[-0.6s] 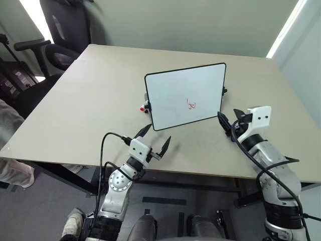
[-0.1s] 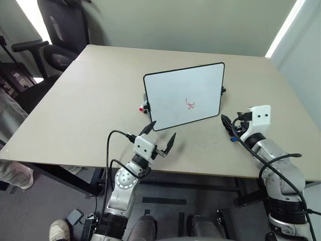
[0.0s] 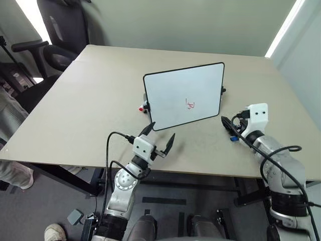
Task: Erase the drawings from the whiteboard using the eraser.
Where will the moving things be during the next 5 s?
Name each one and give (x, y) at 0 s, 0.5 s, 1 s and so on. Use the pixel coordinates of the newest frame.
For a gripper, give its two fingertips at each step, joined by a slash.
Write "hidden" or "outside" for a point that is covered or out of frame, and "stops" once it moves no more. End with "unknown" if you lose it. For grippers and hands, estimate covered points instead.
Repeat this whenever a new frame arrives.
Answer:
blue whiteboard eraser: (234, 134) (235, 134) (235, 134) (228, 129) (195, 108) (187, 106) (187, 109) (188, 112) (190, 106) (187, 113) (189, 109)
right gripper: (222, 116)/(238, 116) (225, 123)/(237, 122) (229, 129)/(236, 127) (224, 129)/(228, 127) (191, 109)/(195, 106) (184, 106)/(187, 103) (184, 110)/(187, 107) (185, 114)/(188, 111) (186, 108)/(190, 105) (183, 115)/(187, 111) (185, 112)/(188, 108)

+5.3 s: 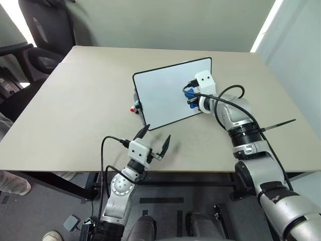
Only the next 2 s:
blue whiteboard eraser: (191, 98) (188, 94) (187, 116) (202, 120) (214, 123)
right gripper: (188, 102)/(191, 98) (184, 98)/(188, 94) (183, 119)/(187, 116) (198, 119)/(202, 116) (212, 117)/(216, 118)

